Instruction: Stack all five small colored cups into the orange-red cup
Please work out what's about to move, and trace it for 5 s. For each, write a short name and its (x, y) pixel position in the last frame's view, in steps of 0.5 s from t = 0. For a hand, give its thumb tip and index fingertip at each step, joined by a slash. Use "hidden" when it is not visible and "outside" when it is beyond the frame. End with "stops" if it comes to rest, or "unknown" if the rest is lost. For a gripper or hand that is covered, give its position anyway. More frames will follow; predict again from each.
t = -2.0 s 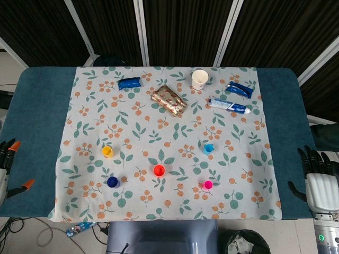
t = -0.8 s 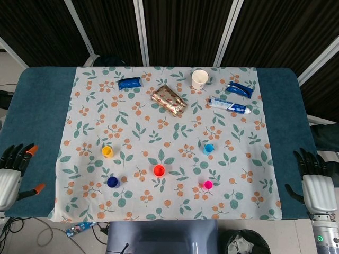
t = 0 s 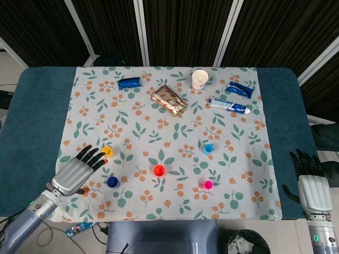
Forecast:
dark blue cup: (113, 183) (113, 183) (113, 183) (113, 183) (114, 183) (116, 181) (123, 172) (140, 162) (152, 165) (155, 167) (156, 168)
left robot hand: (88, 189)/(106, 161) (100, 190)/(115, 167) (105, 190)/(118, 170) (106, 189)/(119, 171) (108, 188)/(118, 173) (110, 185)/(119, 173) (117, 177)/(126, 164) (134, 167)/(142, 154) (146, 169)/(154, 157) (150, 171)/(158, 159) (151, 172)/(159, 160)

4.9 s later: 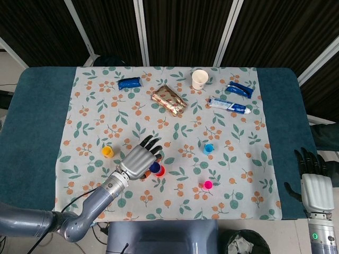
left robot hand: (150, 171)/(158, 160) (152, 172)/(160, 161) (151, 172)/(162, 158) (140, 169)/(159, 143) (103, 157)/(113, 133) (94, 158)/(102, 136) (103, 158)/(110, 140) (104, 156)/(110, 142) (105, 156)/(110, 144) stops

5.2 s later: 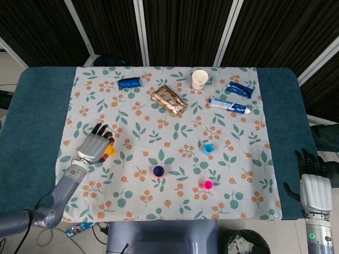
yellow cup: (110, 151) (127, 153) (144, 165) (152, 168) (156, 168) (157, 170) stops
left robot hand: (108, 155)/(111, 144) (123, 158)/(129, 146) (140, 169)/(147, 157) (148, 172)/(155, 160) (151, 171)/(158, 160) (151, 174)/(162, 158) (133, 174)/(146, 149) (91, 170)/(96, 136) (54, 170)/(49, 135) (43, 167)/(33, 133) (43, 168)/(33, 133)
right robot hand: (284, 183)/(296, 151) (286, 183)/(297, 150) (288, 182)/(300, 150) (289, 182)/(302, 150) (290, 182)/(303, 150) (290, 182)/(303, 150) (287, 184)/(298, 151) (279, 186)/(288, 153) (257, 182)/(260, 149) (227, 170)/(223, 139) (208, 163)/(203, 141)

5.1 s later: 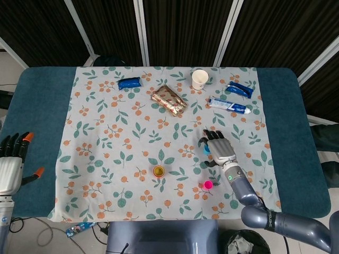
light blue cup: (209, 149) (209, 149) (209, 149) (209, 149) (208, 149) (207, 150) (200, 155) (184, 169) (173, 173) (166, 171) (161, 171)
right robot hand: (205, 162)/(200, 142) (207, 158)/(203, 141) (208, 157)/(205, 143) (206, 156)/(205, 144) (206, 154)/(205, 144) (205, 155)/(204, 145) (199, 160)/(196, 150) (183, 175)/(179, 165) (173, 179)/(169, 169) (166, 178)/(161, 167) (161, 177)/(157, 166)

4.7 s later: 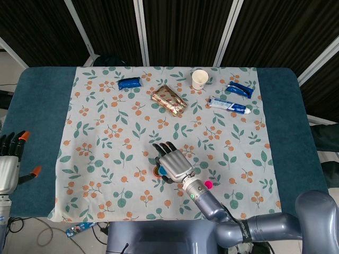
pink cup: (208, 185) (208, 185) (208, 185) (208, 185) hidden (208, 185) (208, 185) (208, 185) (208, 185) (205, 182) (191, 174)
right robot hand: (163, 177)/(158, 166) (159, 177)/(156, 167) (162, 178)/(148, 152) (184, 174)/(172, 151) (198, 192)/(187, 171) (204, 191)/(195, 175) (207, 192)/(201, 178) (209, 190)/(204, 179) (210, 190)/(206, 180) (207, 187)/(203, 177) (193, 180)/(189, 169)

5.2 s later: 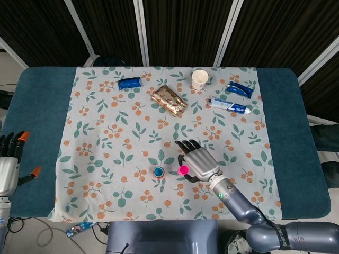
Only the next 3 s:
pink cup: (183, 170) (166, 172) (164, 170) (161, 169) (158, 170) stops
right robot hand: (185, 176)/(181, 165) (169, 177)/(164, 167) (166, 175)/(161, 165) (164, 174)/(159, 164) (161, 175)/(156, 165) (160, 176)/(155, 166) (162, 175)/(152, 154)

